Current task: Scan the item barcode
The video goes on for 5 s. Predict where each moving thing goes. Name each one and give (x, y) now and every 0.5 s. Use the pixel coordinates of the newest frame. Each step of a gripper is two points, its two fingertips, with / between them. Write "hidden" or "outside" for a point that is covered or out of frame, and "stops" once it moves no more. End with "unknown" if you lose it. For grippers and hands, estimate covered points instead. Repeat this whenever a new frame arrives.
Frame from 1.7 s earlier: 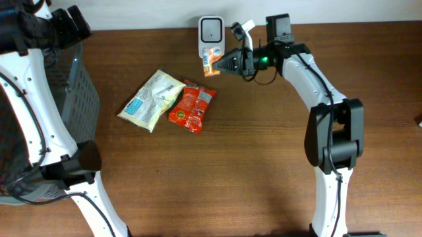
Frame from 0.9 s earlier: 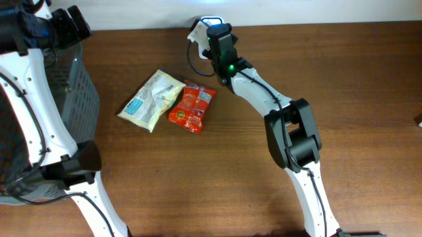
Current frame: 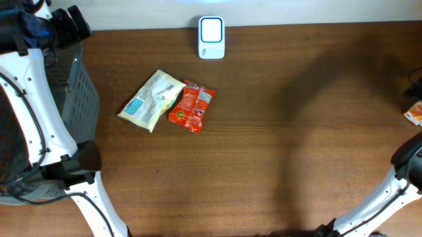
red candy bag: (192, 107) (192, 107) (192, 107) (214, 103) (238, 120) (257, 144) (257, 142) (255, 142) (258, 136) (265, 120) (266, 119)
robot's right gripper: (412, 95)/outside (227, 90)/(247, 92) (188, 117)/(214, 116) (214, 121)/(214, 121) (261, 91)/(261, 91) (235, 141)/(260, 129) (250, 149)/(254, 147) (227, 130)/(247, 124) (261, 126)/(272, 128) (290, 99)/(290, 99) (245, 134)/(265, 121)

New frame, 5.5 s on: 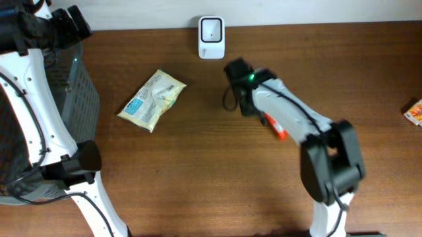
red candy bag: (271, 121) (205, 124) (190, 125) (190, 125) (190, 125) (200, 113) (175, 86) (187, 78) (207, 108) (220, 118) (228, 121)
robot's left gripper: (55, 46)/(88, 28) (55, 46)/(88, 28) (55, 46)/(88, 28) (106, 39)/(127, 27) (160, 114)/(187, 110) (181, 117)/(190, 112) (171, 77)/(171, 77) (173, 83)/(173, 83) (233, 105)/(251, 115) (241, 119)/(241, 119) (236, 122)/(236, 122)
robot's right gripper: (264, 105)/(265, 105) (220, 100)/(220, 100) (257, 102)/(287, 108) (336, 89)/(364, 108) stops

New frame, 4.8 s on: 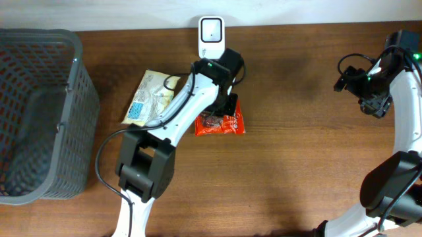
red candy bag: (220, 118) (236, 123) (232, 120) (229, 118) (232, 104) (255, 87) (246, 98) (228, 114) (223, 123) stops
robot's left gripper: (221, 112)/(221, 112) (249, 115)/(253, 115) (216, 116)/(227, 116) (194, 100)/(222, 99) (221, 94)/(221, 94) (233, 88)/(234, 88) (239, 83)/(239, 83) (190, 116)/(214, 115) (212, 114)/(212, 114) (211, 96)/(228, 97) (183, 77)/(215, 78)

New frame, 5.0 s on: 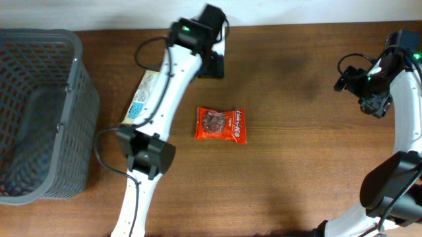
red candy bag: (222, 125) (222, 125) (212, 128) (224, 101) (222, 67) (219, 34) (262, 30) (400, 103) stops
pale yellow pouch: (151, 99) (151, 99) (151, 99) (151, 99) (151, 99) (151, 99) (151, 99) (151, 99) (151, 99) (167, 102) (196, 108)
robot's left gripper: (183, 77)/(215, 78) (156, 70)/(188, 66) (156, 70)/(188, 66) (156, 70)/(188, 66) (156, 70)/(188, 66) (156, 70)/(188, 66) (156, 70)/(188, 66) (156, 70)/(188, 66) (159, 70)/(191, 66) (157, 104)/(170, 106) (216, 107)/(229, 110)
robot's right gripper: (337, 89)/(364, 109) (276, 71)/(299, 74) (217, 130)/(227, 119) (236, 105)/(236, 105) (224, 106)/(230, 105) (227, 36)/(228, 36) (265, 30)/(266, 31) outside (289, 74)/(311, 86) (278, 76)/(300, 86) (278, 76)/(300, 86)

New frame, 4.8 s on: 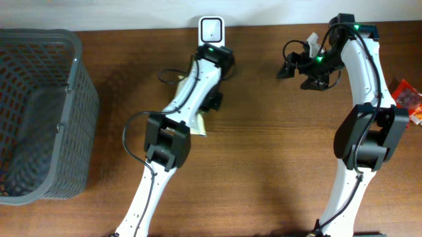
pale yellow pouch: (191, 107) (202, 110) (190, 101) (166, 89) (158, 93) (175, 93) (216, 94) (221, 96) (219, 99) (216, 101) (217, 95)
robot's left gripper: (200, 113)/(200, 113) (174, 86)/(196, 88) (192, 112)/(203, 113) (145, 73)/(145, 73) (191, 96)/(198, 98) (175, 103)/(196, 110) (229, 79)/(229, 79) (258, 85)/(258, 85) (191, 74)/(192, 74) (190, 67)/(195, 67) (148, 61)/(180, 59)
robot's right gripper: (278, 76)/(300, 86) (278, 76)/(301, 86) (278, 76)/(301, 86) (278, 76)/(301, 86) (278, 76)/(301, 86) (278, 76)/(301, 86) (278, 76)/(301, 86) (278, 76)/(301, 86) (278, 76)/(301, 86) (278, 77)/(301, 86) (220, 95)/(240, 112)

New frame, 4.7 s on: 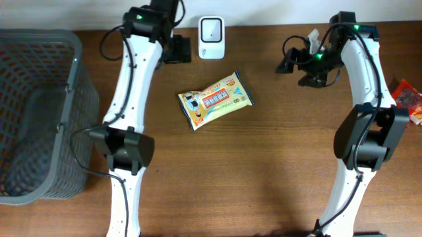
pale yellow pouch: (216, 101) (217, 92) (218, 82) (204, 32) (203, 32) (198, 43) (209, 37) (214, 36) (216, 36) (209, 40) (203, 44)
robot's right gripper: (277, 71)/(298, 82) (215, 94)/(231, 111) (231, 83)/(231, 83) (209, 33)/(209, 33) (213, 31)/(213, 31) (203, 43)/(204, 43) (215, 34)/(215, 34) (230, 24)/(231, 24) (238, 24)/(238, 24) (288, 30)/(288, 31) (205, 40)/(205, 40)

